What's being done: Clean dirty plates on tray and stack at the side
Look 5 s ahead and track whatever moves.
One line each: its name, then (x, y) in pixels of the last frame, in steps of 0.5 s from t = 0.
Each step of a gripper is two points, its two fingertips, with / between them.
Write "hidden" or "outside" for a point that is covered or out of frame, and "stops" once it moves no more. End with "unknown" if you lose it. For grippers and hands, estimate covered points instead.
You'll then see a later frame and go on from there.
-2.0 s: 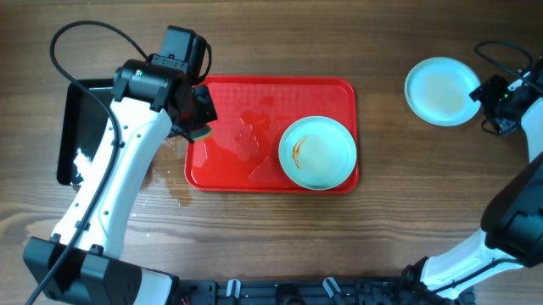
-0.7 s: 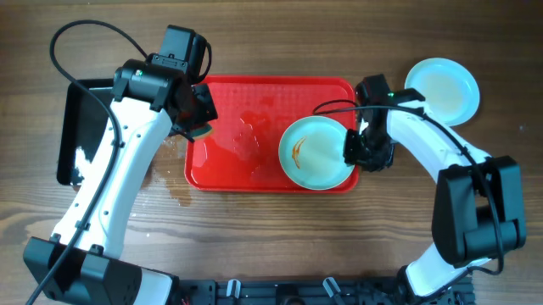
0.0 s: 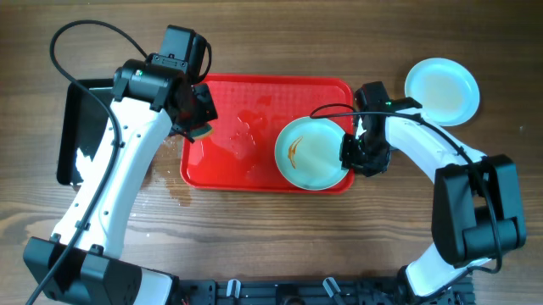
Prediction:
light teal plate: (313, 152) (312, 153) (305, 151) (286, 144) (265, 140) (263, 139) (255, 130) (248, 135) stops
green and orange sponge: (199, 130) (199, 130) (199, 130) (199, 130) (199, 130) (199, 130) (219, 121) (240, 128) (237, 141) (227, 136) (235, 136)
robot's left gripper: (193, 117)/(193, 117) (193, 117)/(193, 117) (193, 117)/(193, 117) (193, 117)/(193, 117) (193, 117)/(193, 117) (193, 117)/(193, 117) (219, 108)/(220, 108) (237, 135)/(237, 135) (239, 142)/(239, 142) (211, 136)/(211, 136) (228, 117)/(229, 117)
robot's right gripper: (343, 168)/(353, 171) (342, 165)/(351, 168) (340, 163)/(348, 166) (322, 152)/(328, 153) (292, 143)/(297, 144) (299, 143)/(299, 143) (291, 132)/(291, 132) (281, 137)/(282, 137) stops

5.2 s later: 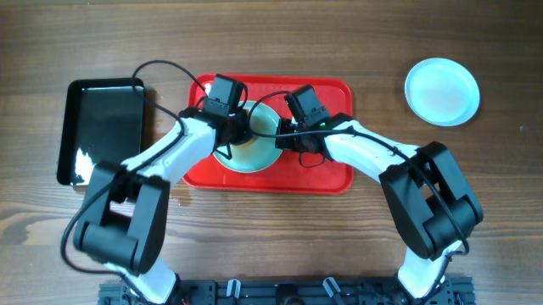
light teal plate: (248, 136) (244, 139) (242, 140) (248, 136) (247, 138) (251, 139) (274, 109) (301, 78) (328, 71) (337, 71) (326, 80)
green and orange sponge: (243, 137) (235, 138) (229, 134) (239, 141) (232, 154) (214, 140) (212, 138) (219, 142) stops
robot's left gripper: (238, 128)/(239, 128) (213, 137)/(213, 137) (208, 120)/(209, 120) (244, 132)/(245, 132) (215, 153)/(215, 153) (203, 124)/(203, 124) (198, 131)/(198, 131) (215, 131)/(215, 131) stops
robot's right gripper: (283, 139)/(283, 139) (282, 139)/(283, 139) (282, 140)/(282, 140) (283, 139)/(284, 139) (282, 141)/(282, 141) (285, 140)/(285, 140) (314, 114)/(314, 114) (339, 71)/(340, 71) (360, 57)/(360, 57) (366, 56)/(367, 56) (347, 86)/(347, 86)

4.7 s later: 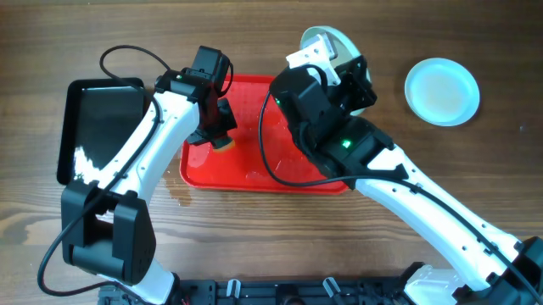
light teal plate: (336, 71) (319, 86) (430, 62) (447, 80) (442, 91) stops
green and orange sponge: (222, 142) (223, 142) (224, 143) (226, 143) (220, 141) (186, 133) (133, 141) (126, 142) (121, 139) stops
robot's left gripper: (216, 131)/(217, 131) (218, 131)/(218, 131) (219, 132)/(219, 132) (220, 131)/(220, 131) (221, 130)/(221, 130) (166, 122)/(166, 122) (101, 133)/(104, 130) (98, 151)/(121, 126) (92, 159)/(120, 122) (94, 167)/(123, 128) (94, 167)/(123, 128)
robot's right gripper: (360, 60)/(360, 60) (356, 75)/(357, 75) (470, 81)/(471, 82) (480, 103)/(480, 104) (452, 80)/(470, 107) (385, 96)/(403, 121) (315, 113)/(342, 124) (294, 132)/(326, 138) (320, 141)/(357, 142) (353, 176)/(394, 180) (349, 169)/(391, 178)

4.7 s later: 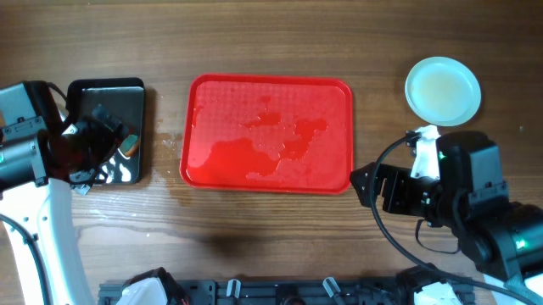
robot's left gripper: (94, 167)/(123, 128) (94, 167)/(123, 128) (95, 166)/(124, 127) (95, 167)/(124, 128) (95, 167)/(124, 128) (95, 167)/(124, 128) (95, 167)/(124, 128) (93, 174)/(123, 135) (145, 136)/(183, 123) (160, 151)/(197, 150) (150, 155)/(189, 157)
robot's right gripper: (353, 174)/(394, 180) (351, 160)/(393, 168) (363, 169)/(405, 154) (370, 161)/(410, 153) (384, 157)/(429, 153) stops

